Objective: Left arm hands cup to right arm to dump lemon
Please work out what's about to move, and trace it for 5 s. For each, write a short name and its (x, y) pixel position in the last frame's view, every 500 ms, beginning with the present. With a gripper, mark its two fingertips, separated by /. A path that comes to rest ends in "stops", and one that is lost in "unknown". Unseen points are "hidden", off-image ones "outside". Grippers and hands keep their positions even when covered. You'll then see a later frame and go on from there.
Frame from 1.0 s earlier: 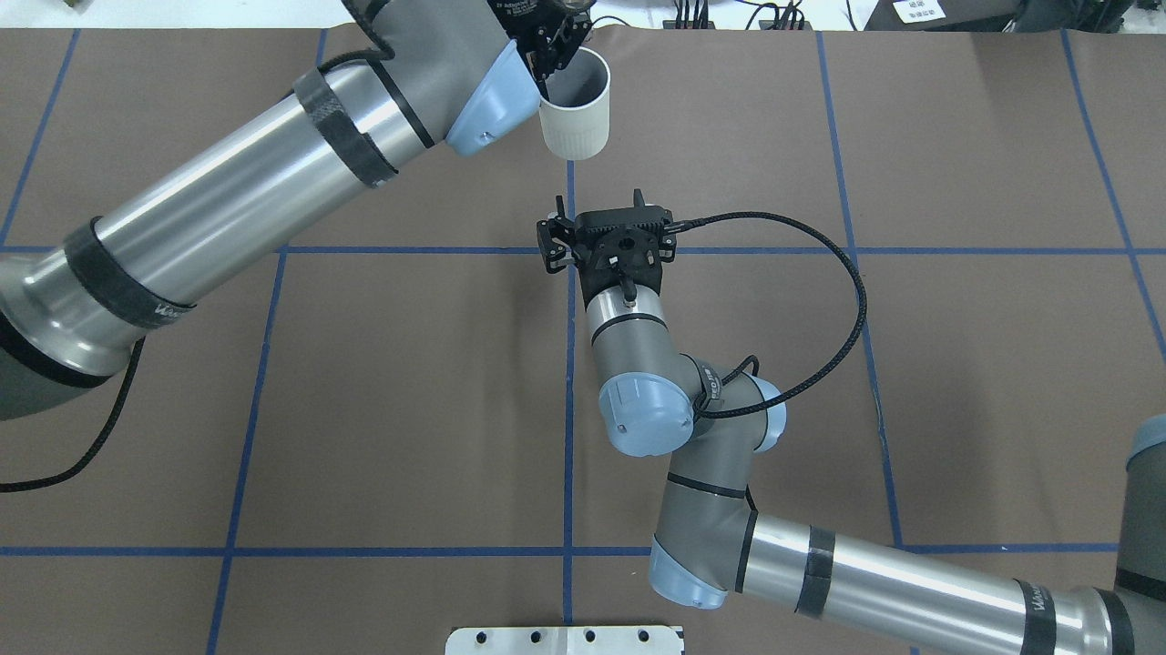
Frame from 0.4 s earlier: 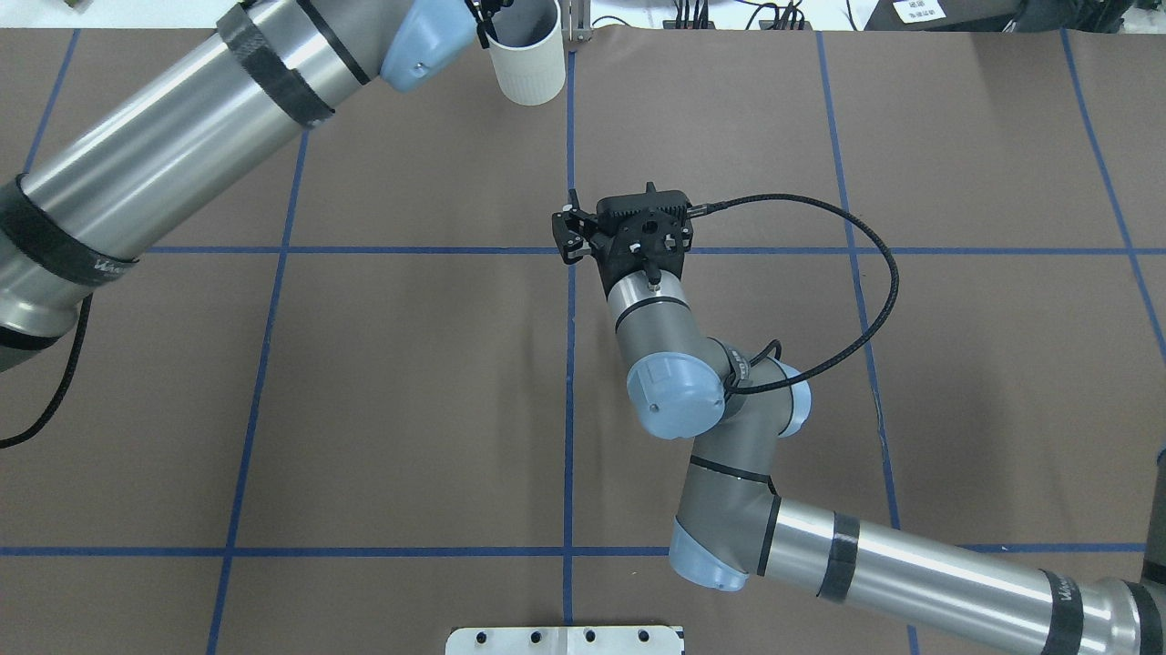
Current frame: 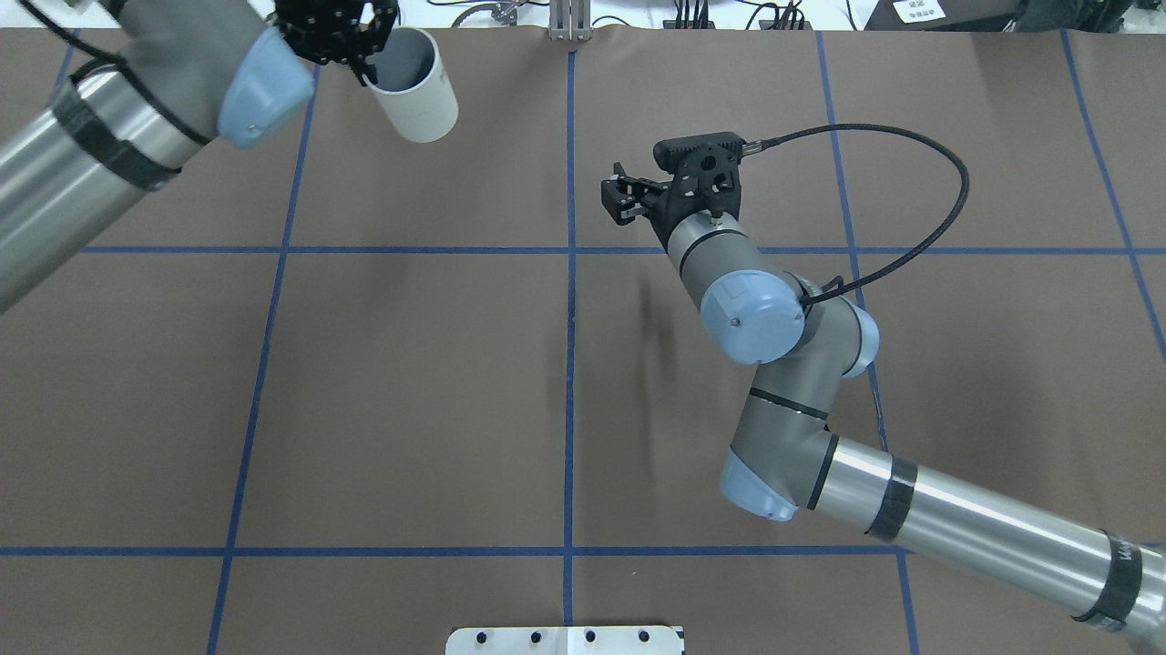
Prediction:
white HOME mug: (414, 86) (242, 191) (128, 276) (85, 322) (84, 327) stops
robot's left gripper: (365, 82)/(368, 81) (196, 184)/(198, 183) (74, 269)/(77, 269) (32, 314)/(35, 315) (30, 322)/(33, 322) (21, 317)/(40, 319) outside/(20, 270) outside outside outside outside
robot's right gripper: (620, 167)/(687, 158) (739, 130)/(801, 122) (915, 139)/(972, 128) (983, 162)/(1038, 148) (990, 167)/(1045, 151) (994, 168)/(1053, 155) (1021, 166)/(1091, 158) (1131, 202)/outside outside outside outside

